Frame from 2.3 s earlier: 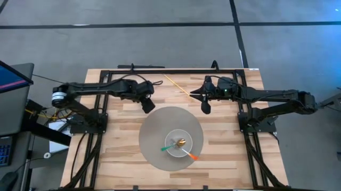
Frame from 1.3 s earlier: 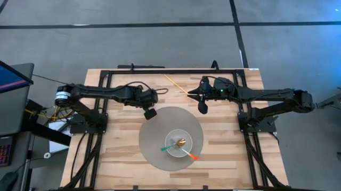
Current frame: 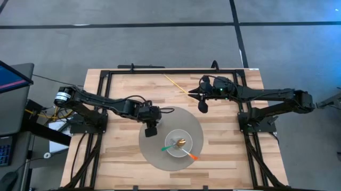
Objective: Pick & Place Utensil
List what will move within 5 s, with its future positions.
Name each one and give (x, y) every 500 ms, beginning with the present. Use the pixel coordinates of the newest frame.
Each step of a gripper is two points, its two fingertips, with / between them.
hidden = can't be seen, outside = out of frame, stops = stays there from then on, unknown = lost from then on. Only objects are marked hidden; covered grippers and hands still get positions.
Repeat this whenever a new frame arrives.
robot's left gripper: (158, 119)/(158, 123) (156, 111)/(157, 117) (149, 96)/(151, 102) (150, 97)/(151, 101) (150, 97)/(151, 101) (149, 98)/(151, 103) stops
robot's right gripper: (188, 95)/(188, 93) (185, 91)/(186, 86) (175, 82)/(177, 78) (170, 84)/(173, 81) (171, 85)/(173, 83) (181, 90)/(183, 87) (182, 95)/(184, 93) (184, 94)/(185, 91) (188, 93)/(190, 90) stops

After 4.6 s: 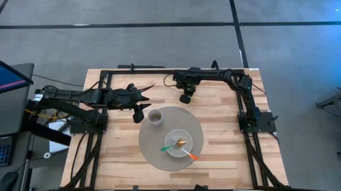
yellow straw: (181, 89) (178, 86) (177, 91) (173, 95) (165, 100) (152, 97) (154, 101) (153, 105) (157, 107) (165, 109) (165, 109)
robot's left gripper: (149, 99)/(151, 104) (149, 99)/(151, 104) (160, 101)/(161, 105) (152, 94)/(154, 98) (147, 92)/(149, 97) (153, 89)/(155, 94) (155, 96)/(155, 97) (156, 101)/(156, 102) (157, 102)/(158, 105) (147, 92)/(149, 100) (128, 93)/(129, 98)
robot's right gripper: (189, 95)/(189, 95) (188, 94)/(188, 94) (177, 104)/(177, 104) (177, 91)/(177, 91) (165, 104)/(165, 104) (157, 105)/(157, 105) (158, 107)/(158, 105) (163, 105)/(164, 99) (177, 92)/(178, 85) (195, 92)/(196, 85) (205, 97)/(206, 90)

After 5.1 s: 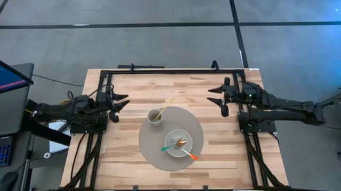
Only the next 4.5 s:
robot's left gripper: (129, 96)/(130, 100) (129, 100)/(130, 104) (131, 101)/(131, 105) (133, 103)/(133, 107) stops
robot's right gripper: (206, 98)/(207, 91) (213, 106)/(213, 100) (212, 109)/(212, 103) stops

